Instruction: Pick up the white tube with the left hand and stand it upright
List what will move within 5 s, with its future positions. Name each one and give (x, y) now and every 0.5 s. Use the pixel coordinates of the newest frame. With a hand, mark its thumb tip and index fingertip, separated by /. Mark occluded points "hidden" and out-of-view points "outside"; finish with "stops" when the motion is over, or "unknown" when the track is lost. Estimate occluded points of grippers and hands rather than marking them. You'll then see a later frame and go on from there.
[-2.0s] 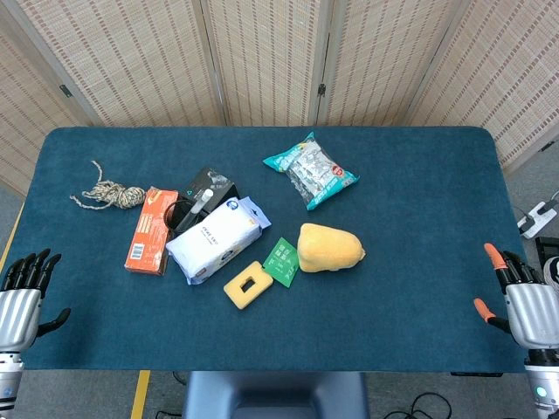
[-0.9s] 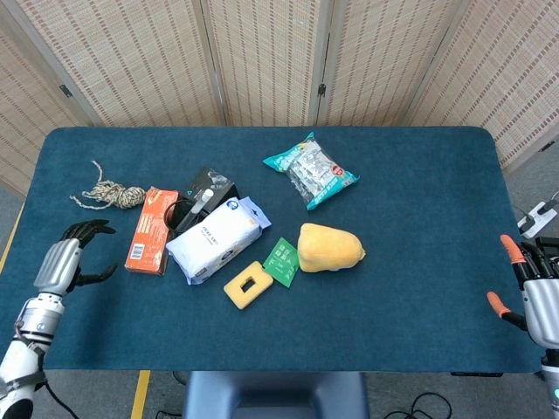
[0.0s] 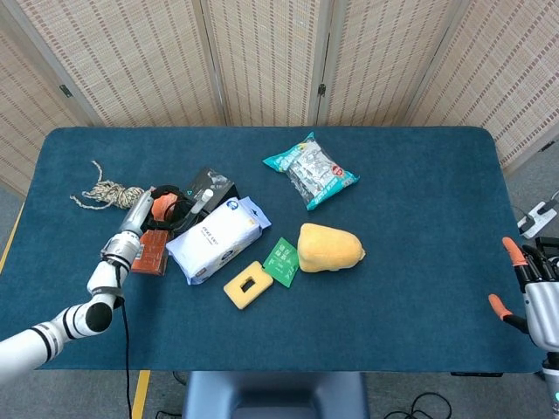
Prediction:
clear tube with white cap: (193, 211) (193, 211) (193, 210) (193, 209) (193, 206) (189, 199) (154, 184) (135, 175) (136, 180) (142, 174) (139, 181)
left robot hand: (181, 223)/(184, 196) (191, 216)/(192, 196) (196, 214)/(195, 197) (197, 214)/(196, 197) (196, 212)/(195, 196) (191, 202)/(185, 185) (154, 184)/(152, 170) (133, 176)/(135, 164) (137, 183)/(130, 166) (139, 173)/(143, 163) (140, 183)/(137, 167)

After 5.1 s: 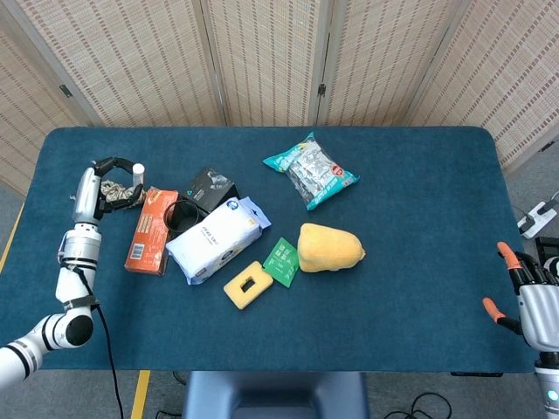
clear tube with white cap: (138, 183) (143, 170) (134, 175) (137, 174) (138, 168) (135, 176) (140, 168) (153, 181) (162, 189) (171, 203) (182, 217)
left robot hand: (141, 185)/(135, 168) (139, 169)/(146, 159) (136, 177)/(127, 160) (138, 175)/(133, 160) (134, 168)/(139, 156) (135, 179)/(130, 162) (137, 168)/(143, 157) (151, 181)/(155, 167) (162, 189)/(162, 175) (172, 207)/(166, 189) (168, 221)/(169, 194)

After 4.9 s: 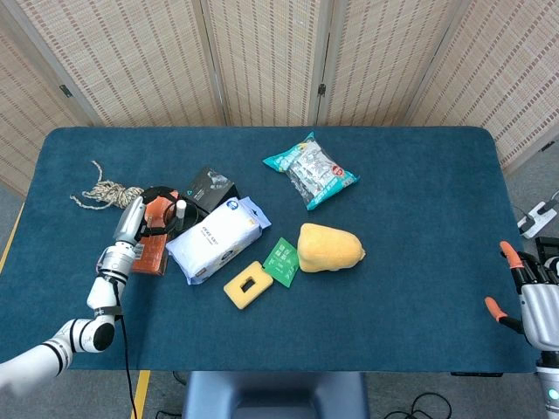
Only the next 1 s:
clear tube with white cap: (179, 216) (193, 217) (193, 217)
left robot hand: (176, 222)/(178, 200) (139, 219)/(131, 173) (82, 240)/(72, 203)

